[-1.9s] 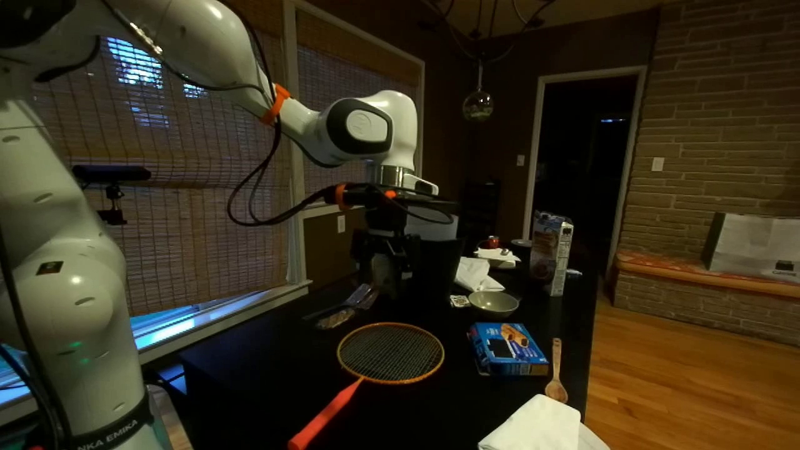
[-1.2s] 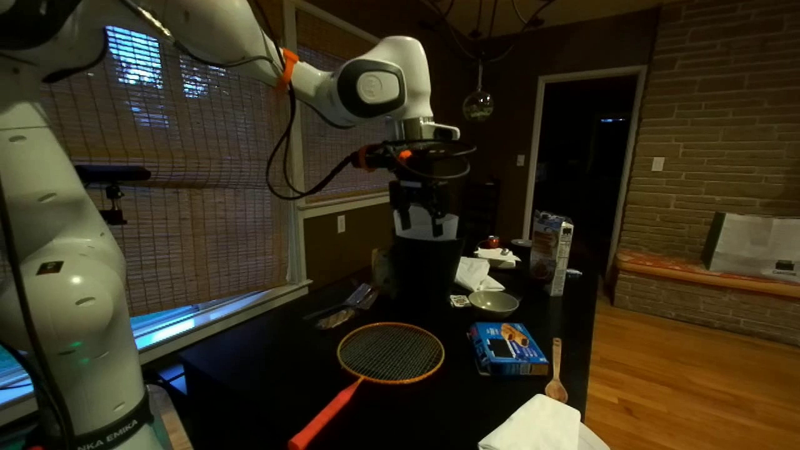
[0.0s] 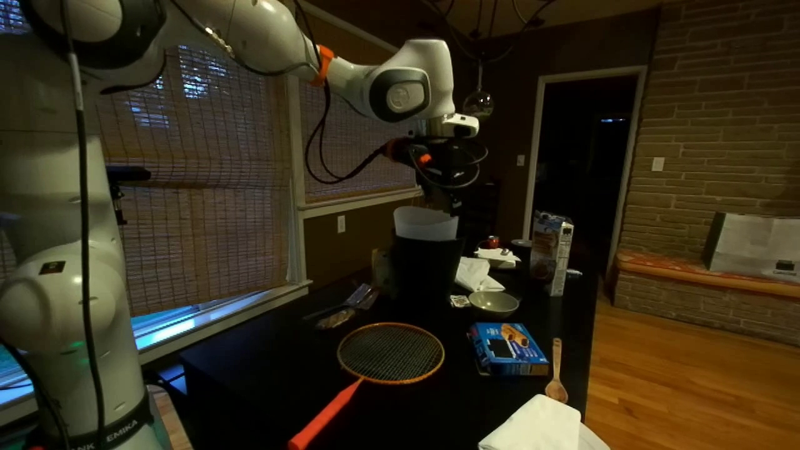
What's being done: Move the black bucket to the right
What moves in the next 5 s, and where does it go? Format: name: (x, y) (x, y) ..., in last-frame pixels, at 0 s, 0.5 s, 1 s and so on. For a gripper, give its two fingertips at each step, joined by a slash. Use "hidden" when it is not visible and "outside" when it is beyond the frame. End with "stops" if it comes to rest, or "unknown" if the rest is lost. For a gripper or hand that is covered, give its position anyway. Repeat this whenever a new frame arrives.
black bucket with white liner: (426, 265) (426, 265) (426, 265) (426, 265) (426, 265) (426, 265) (423, 265) (416, 265) (419, 257) (445, 234) (463, 225)
gripper: (455, 216)/(433, 204) (461, 226)/(443, 210) (466, 224)/(447, 208) (449, 242)/(432, 225) (449, 251)/(434, 234) (453, 253)/(439, 236) (443, 261)/(436, 253) (440, 254)/(438, 253) (445, 241)/(444, 240) (470, 216)/(469, 215) (495, 199)/(494, 198)

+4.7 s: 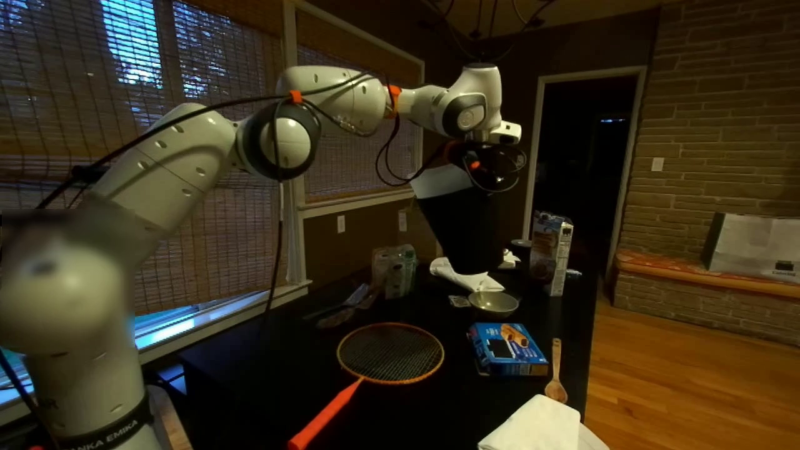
black bucket with white liner: (461, 221) (467, 229) (504, 246) (518, 220) (501, 229) (487, 251) (497, 274) (493, 298) (483, 318) (484, 325) (485, 333)
gripper: (488, 201)/(487, 200) (492, 209)/(490, 208) (524, 225)/(523, 224) (533, 200)/(532, 199) (505, 208)/(504, 206) (491, 224)/(490, 223) (490, 258)/(490, 256) (482, 276)/(483, 273) (450, 300)/(451, 298) (449, 309)/(450, 306) (452, 318)/(454, 315)

